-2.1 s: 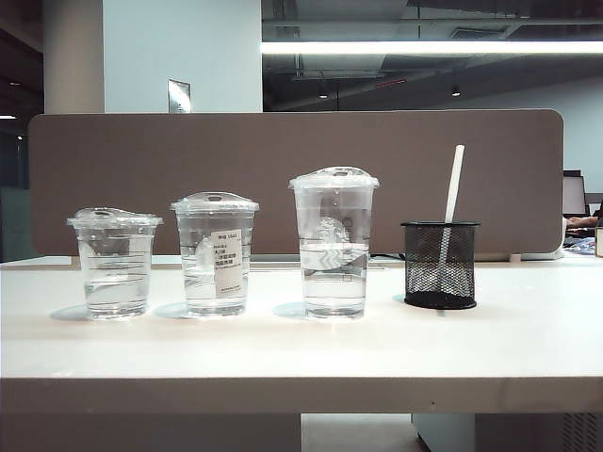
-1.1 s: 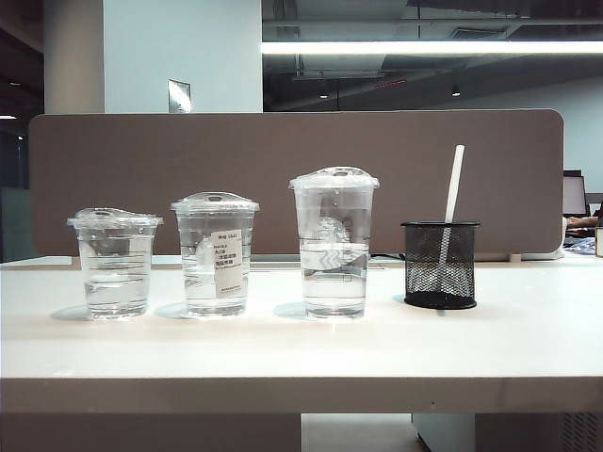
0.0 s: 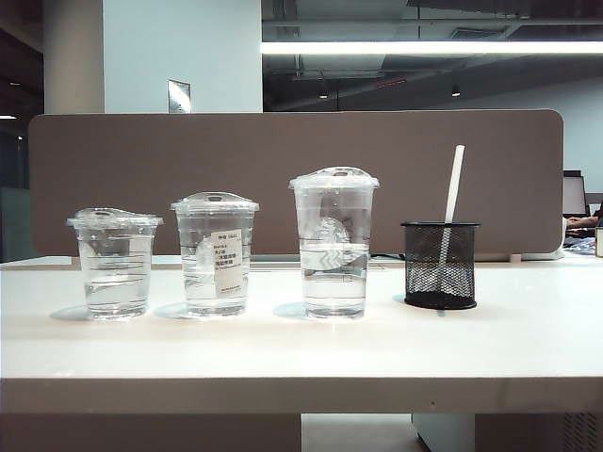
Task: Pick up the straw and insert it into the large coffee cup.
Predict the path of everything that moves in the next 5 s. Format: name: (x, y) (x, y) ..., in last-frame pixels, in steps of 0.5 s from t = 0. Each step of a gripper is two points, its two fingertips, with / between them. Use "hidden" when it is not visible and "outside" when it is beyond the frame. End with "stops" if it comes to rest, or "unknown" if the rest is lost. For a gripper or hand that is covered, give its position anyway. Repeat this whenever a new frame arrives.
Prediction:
white straw: (449, 222) (449, 222) (449, 222) (449, 222) (449, 222) (449, 222) (449, 222) (449, 222) (450, 222) (454, 217) (441, 204)
black mesh pen holder: (440, 265) (440, 265) (440, 265) (440, 265) (440, 265) (440, 265) (440, 265) (440, 265) (440, 265) (438, 264) (426, 264)
robot's right gripper: outside outside outside outside outside outside (555, 136)/(557, 137) (496, 190)/(531, 193) (455, 199)/(484, 201) (451, 201)/(465, 203) (452, 186)/(454, 186)

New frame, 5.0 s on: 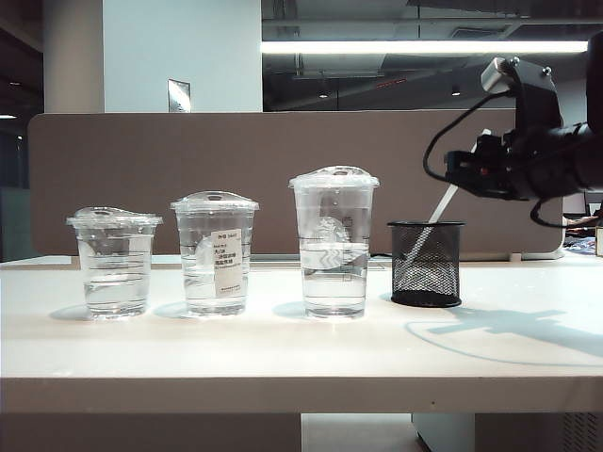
white straw: (441, 206) (424, 97) (363, 46) (365, 102) (353, 170) (344, 211) stops
robot's right gripper: (452, 187)/(454, 187) (461, 63)/(464, 63) outside (375, 21)/(377, 22) (343, 85)/(356, 89) outside outside outside (567, 110)/(569, 110) (585, 223)/(587, 223) (589, 235)/(591, 235)

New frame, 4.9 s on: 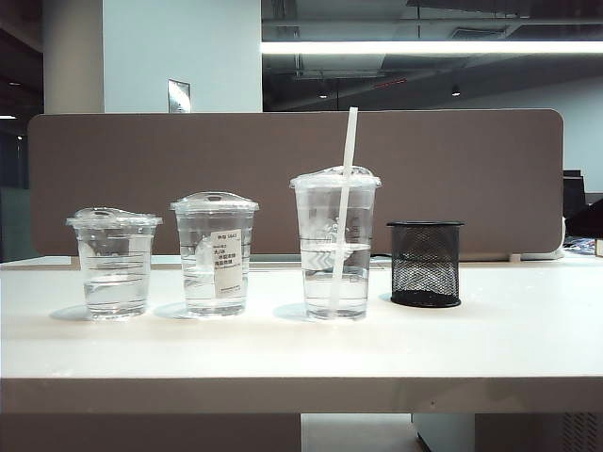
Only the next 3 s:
robot's right gripper: (589, 234)/(591, 235) outside outside outside outside outside outside

